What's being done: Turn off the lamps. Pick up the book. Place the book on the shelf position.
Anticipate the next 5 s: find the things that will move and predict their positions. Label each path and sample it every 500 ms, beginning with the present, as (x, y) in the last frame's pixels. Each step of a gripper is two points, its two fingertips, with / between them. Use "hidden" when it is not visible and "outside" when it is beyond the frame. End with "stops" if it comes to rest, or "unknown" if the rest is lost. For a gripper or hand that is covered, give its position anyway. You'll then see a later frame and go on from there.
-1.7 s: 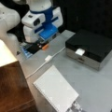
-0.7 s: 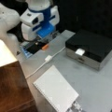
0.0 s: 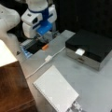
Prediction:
gripper: (38, 39)/(48, 31) (38, 39)/(48, 31) (39, 39)/(49, 32) (40, 40)/(49, 33) (42, 39)/(48, 35) (44, 39)/(45, 39) (44, 43)/(44, 43) (45, 45)/(46, 45) (48, 49)/(48, 49) (49, 51)/(49, 51) (49, 54)/(49, 54)

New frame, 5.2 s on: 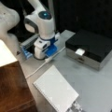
gripper: (49, 54)/(49, 54) (50, 55)/(50, 55) (50, 56)/(50, 56) (50, 56)/(50, 56) (48, 51)/(48, 51) (47, 48)/(47, 48) (45, 46)/(45, 46) (44, 45)/(46, 44) (41, 45)/(49, 39) (39, 47)/(50, 40) (42, 47)/(52, 40)

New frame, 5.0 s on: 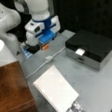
gripper: (42, 47)/(52, 40) (47, 47)/(58, 40) (50, 53)/(61, 45) (50, 57)/(61, 49) (52, 60)/(62, 53) (55, 63)/(63, 61) (56, 63)/(61, 63) (54, 64)/(58, 66) (56, 65)/(58, 67) (56, 67)/(58, 70) (56, 67)/(57, 70)

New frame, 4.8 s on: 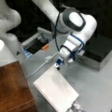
white spiral notebook: (56, 90) (56, 90) (56, 90) (56, 90) (56, 90) (56, 90) (56, 89) (57, 89) (57, 88) (58, 83) (59, 78)
gripper: (56, 67)/(57, 70) (57, 68)/(57, 71) (56, 70)/(55, 73) (55, 68)/(54, 72) (55, 70)/(53, 74) (54, 70)/(53, 74) (53, 71)/(53, 73) (53, 72)/(53, 72) (54, 69)/(53, 69) (56, 64)/(55, 65) (59, 58)/(58, 58)

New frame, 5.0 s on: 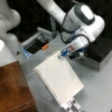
white spiral notebook: (59, 78) (55, 71) (50, 64) (45, 58) (39, 54) (32, 51) (18, 51) (2, 57) (0, 59) (0, 61) (1, 70)
gripper: (59, 58)/(58, 58) (59, 52)/(58, 52) (55, 43)/(54, 44) (48, 34)/(47, 34) (44, 31)/(43, 31) (39, 28)/(39, 29) (27, 29)/(27, 29) (9, 35)/(9, 36) (1, 38)/(1, 38) outside outside

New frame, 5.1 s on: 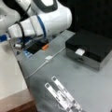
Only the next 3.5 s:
gripper: outside outside (11, 34)/(13, 37) (22, 28)/(27, 31) (34, 28)/(42, 27) (42, 38)/(53, 32) (48, 45)/(59, 37) (52, 49)/(63, 40)

